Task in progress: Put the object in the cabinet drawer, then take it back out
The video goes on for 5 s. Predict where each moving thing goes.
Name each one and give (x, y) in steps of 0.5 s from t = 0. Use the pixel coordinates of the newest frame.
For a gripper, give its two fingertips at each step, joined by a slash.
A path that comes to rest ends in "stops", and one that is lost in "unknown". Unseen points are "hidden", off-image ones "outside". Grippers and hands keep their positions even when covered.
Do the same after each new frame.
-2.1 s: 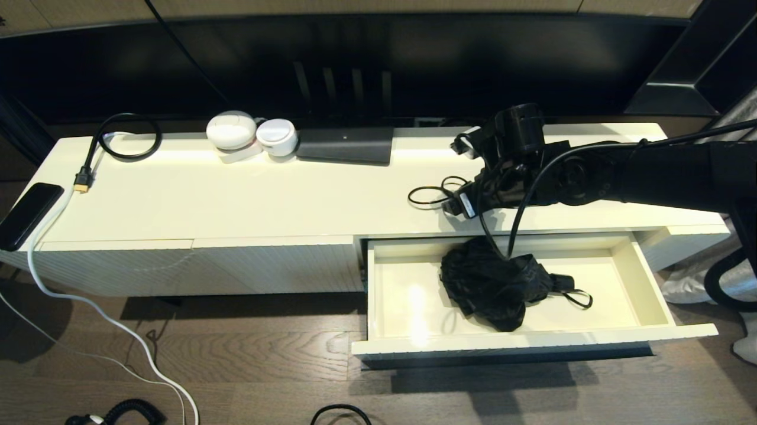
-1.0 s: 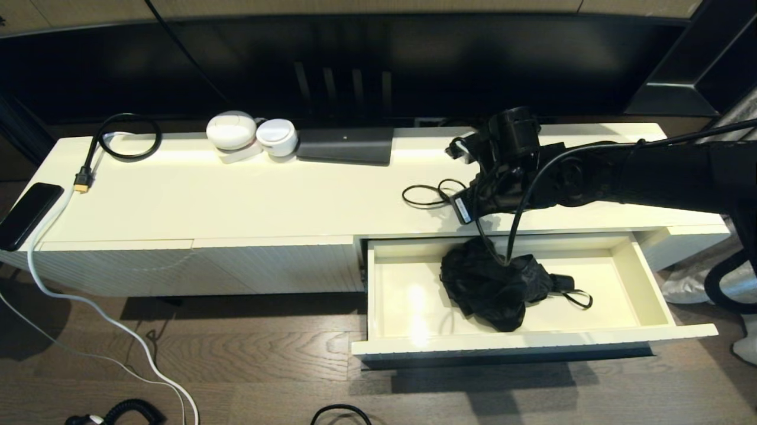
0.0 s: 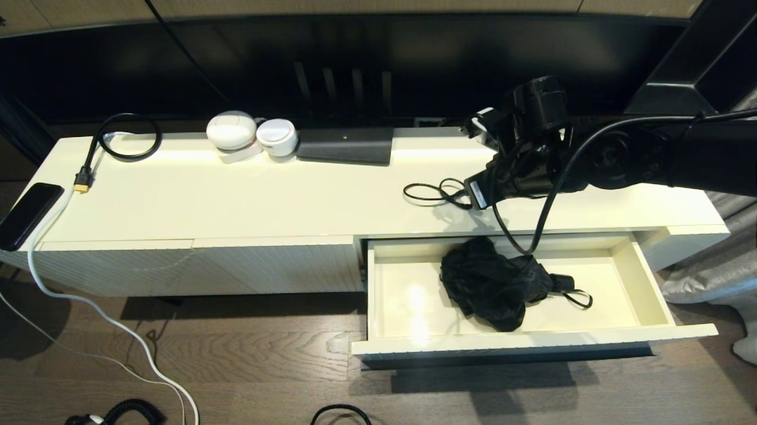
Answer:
coiled black cable: (439, 194) (439, 194) (439, 193) (439, 192) (439, 192) (452, 188) (453, 188) (475, 199) (503, 222) (521, 264) (508, 274)
robot's right gripper: (464, 189)/(481, 181) (449, 191)/(485, 176) (439, 197)/(481, 180) (435, 202)/(478, 184) (435, 203)/(477, 185) (454, 196)/(460, 194) (456, 194)/(457, 194) (473, 189)/(474, 189) (512, 228)/(513, 227) (536, 283)/(538, 282) (519, 287)/(520, 286)

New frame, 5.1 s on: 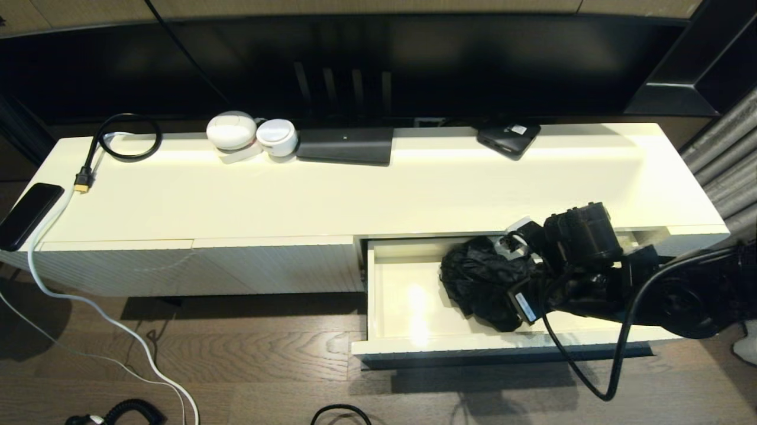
robot's right gripper: (514, 286)/(515, 285) (510, 274)/(511, 274) (515, 254)/(516, 254) (516, 259)/(521, 256) (503, 265)/(534, 248) (521, 279)/(563, 248) (572, 322)/(576, 313) (581, 397)/(581, 395) (540, 390)/(540, 389) (523, 365)/(523, 364) (525, 345)/(525, 343)

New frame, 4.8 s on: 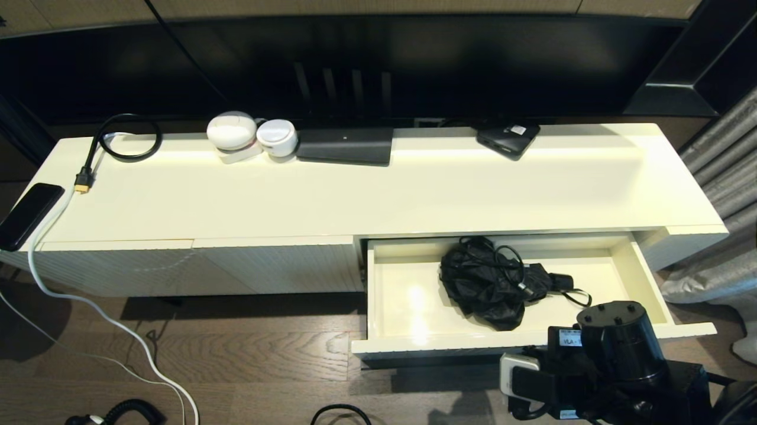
cream drawer with black handle: (520, 300) (517, 288) (514, 279) (510, 271) (507, 263) (503, 256) stops
black folded umbrella: (502, 283) (498, 270) (495, 257) (492, 243) (489, 229) hidden hidden hidden hidden hidden hidden
robot's right gripper: (526, 351)/(526, 349) (516, 332)/(516, 331) (507, 319)/(507, 318) (502, 298)/(503, 297) (499, 274)/(500, 273) (498, 253)/(498, 252) (496, 244)/(497, 243) (530, 246)/(530, 245) (628, 271)/(629, 270) (735, 290)/(736, 288) (718, 315)/(719, 313)

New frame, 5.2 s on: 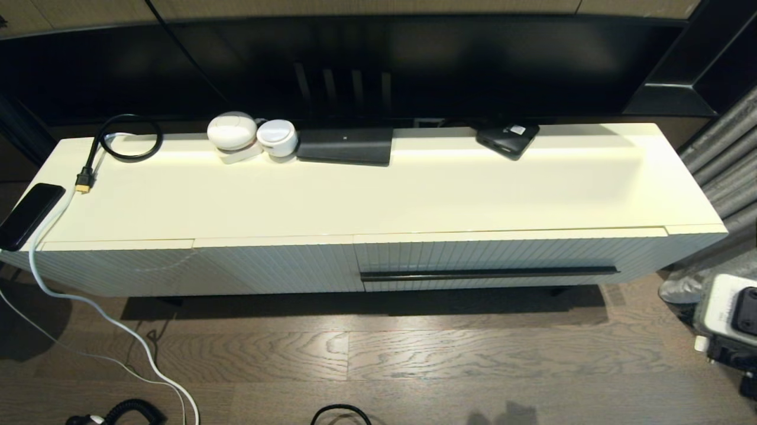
robot's right gripper: (682, 314)/(682, 312) (540, 294)/(547, 254) (499, 324)/(498, 271) (499, 343)/(494, 285) (490, 341)/(487, 286) (483, 340)/(483, 287) (482, 331)/(483, 281) (479, 325)/(482, 276) (476, 315)/(478, 268) stops

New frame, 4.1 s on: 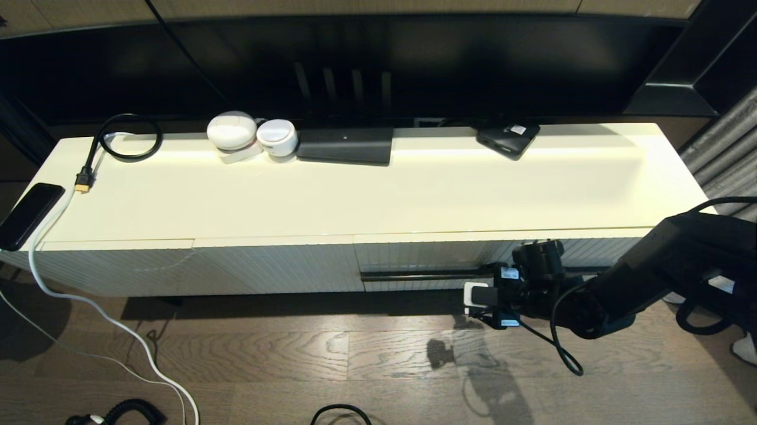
cream drawer with black handle: (503, 255) (503, 255) (503, 255) (503, 255) (504, 258) (507, 264) (509, 270) stops
black folded umbrella: hidden hidden hidden hidden (486, 221) (489, 230) (491, 239) stops
robot's right gripper: (476, 314)/(478, 268) (474, 311)/(476, 266) (475, 314)/(476, 269) (477, 322)/(477, 276) (482, 335)/(481, 288) (489, 353)/(487, 303) (496, 364)/(492, 312) (514, 357)/(511, 299) (596, 364)/(594, 324) (615, 311)/(615, 309) (560, 269)/(560, 268)

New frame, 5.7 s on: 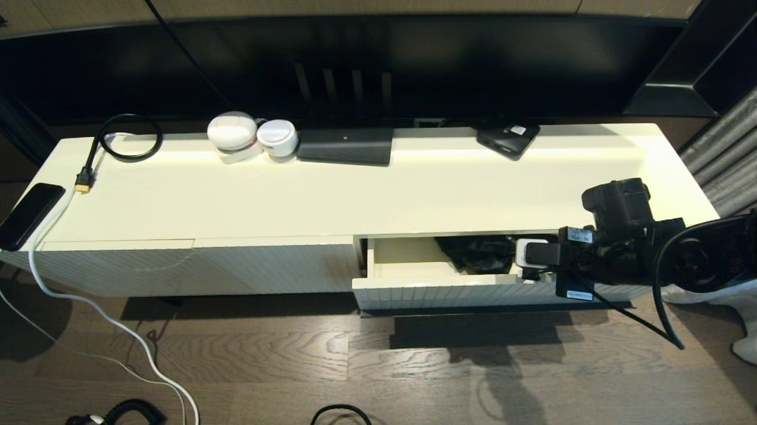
coiled black cable: (498, 240) (499, 242) (500, 245) (502, 250) (505, 260) (507, 266) stops
cream drawer with black handle: (510, 272) (511, 275) (513, 280) (515, 286) (518, 294) (520, 299) stops
black folded umbrella: (492, 243) (493, 249) (495, 256) (497, 266) (500, 277) (501, 283) stops
robot's right gripper: (540, 263)/(540, 262) (542, 272)/(542, 271) (548, 295)/(547, 293) (554, 313)/(554, 312) (564, 336)/(564, 334) (569, 349)/(568, 348) (571, 336)/(571, 335) (558, 294)/(560, 279) (524, 305)/(542, 264) (511, 314)/(541, 271) (510, 316)/(548, 280)

